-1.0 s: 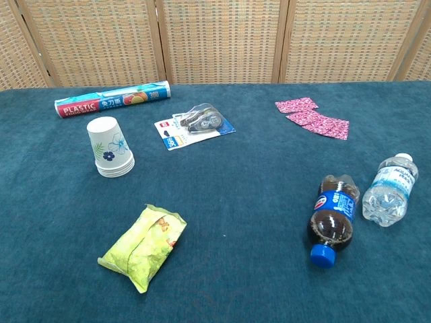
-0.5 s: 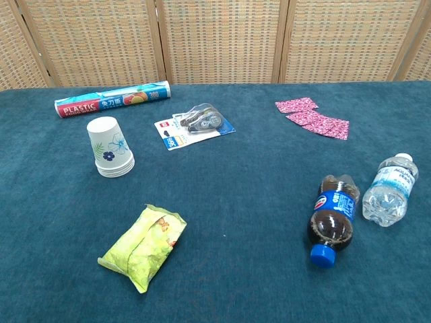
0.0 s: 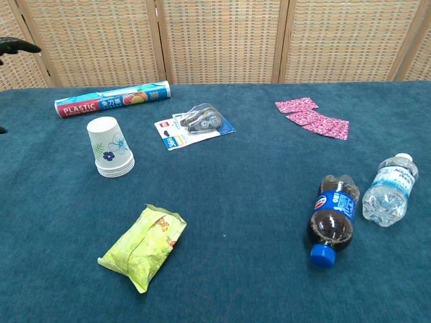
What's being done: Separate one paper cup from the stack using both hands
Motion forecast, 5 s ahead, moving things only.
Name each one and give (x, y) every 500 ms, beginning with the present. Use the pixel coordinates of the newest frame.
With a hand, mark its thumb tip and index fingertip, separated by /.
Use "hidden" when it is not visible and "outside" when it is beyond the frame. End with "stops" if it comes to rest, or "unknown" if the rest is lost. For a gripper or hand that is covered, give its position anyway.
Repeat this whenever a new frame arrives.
white floral paper cup: (110, 144) (110, 144) (110, 145) (110, 140) (136, 116) (203, 82) (267, 69) (265, 80) (267, 85) (267, 79) (267, 75)
stack of white floral paper cups: (112, 150) (112, 150) (112, 151) (113, 146) (142, 122) (213, 87) (277, 71) (275, 82) (277, 87) (279, 80) (279, 73)
left robot hand: (7, 131)/(40, 50) (61, 139)/(92, 87) (92, 146)/(115, 116) (100, 143)/(114, 118) (121, 115)/(129, 89) (184, 76)/(184, 53) (247, 61)/(240, 45) (246, 72)/(240, 61) (249, 78)/(242, 66) (250, 71)/(242, 60) (251, 76)/(242, 65)
right robot hand: outside outside outside outside outside outside (430, 84)/(420, 38) (370, 92)/(347, 45) (317, 83)/(299, 53) (302, 79)/(281, 57) (300, 69)/(277, 52)

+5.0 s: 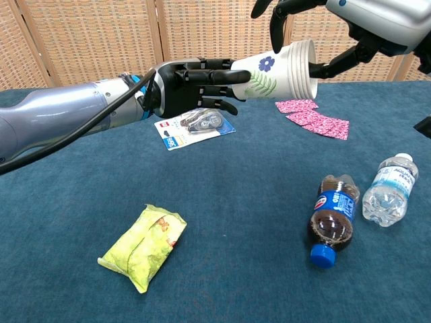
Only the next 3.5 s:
white floral paper cup: (267, 75) (265, 74) (265, 75) (239, 70) (173, 66) (110, 92) (59, 126) (77, 141)
stack of white floral paper cups: (279, 73) (280, 71) (282, 70) (300, 74) (339, 81) (368, 94) (374, 121) (347, 133)
left robot hand: (251, 76)/(242, 65) (247, 79)/(240, 69) (248, 81)/(241, 70) (222, 75)/(215, 65) (156, 69)/(153, 52) (94, 92)/(101, 70) (43, 127)/(53, 102) (46, 141)/(73, 79)
right robot hand: (300, 69)/(277, 52) (301, 66)/(277, 48) (302, 65)/(286, 53) (320, 61)/(311, 51) (361, 68)/(351, 61) (379, 83)/(369, 84) (374, 113)/(340, 120) (372, 104)/(298, 112)

